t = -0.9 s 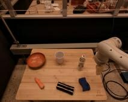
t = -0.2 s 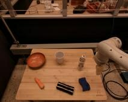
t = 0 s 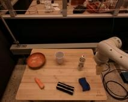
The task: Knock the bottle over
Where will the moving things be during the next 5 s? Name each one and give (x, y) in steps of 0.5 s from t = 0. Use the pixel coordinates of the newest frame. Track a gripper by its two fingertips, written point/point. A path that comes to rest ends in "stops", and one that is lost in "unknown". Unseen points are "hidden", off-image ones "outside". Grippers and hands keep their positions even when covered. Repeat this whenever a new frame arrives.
robot's right gripper: (98, 74)/(94, 60) (98, 75)/(94, 60) (95, 72)/(91, 58) (93, 70)/(90, 56) (91, 67)/(89, 57) (89, 65)/(88, 59) (88, 63)/(87, 61) (87, 63)/(86, 61) (86, 63)/(86, 61) (85, 62)/(85, 61) (84, 62)/(84, 61)

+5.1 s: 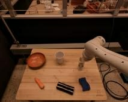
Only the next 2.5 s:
small clear bottle with white cap: (81, 63) (81, 63) (80, 63) (80, 63) (79, 63) (78, 63)
robot's right gripper: (84, 62)/(84, 61) (83, 62)/(83, 60) (82, 61)/(82, 60) (81, 61)/(81, 60) (80, 61)/(79, 60) (78, 61)/(77, 59)

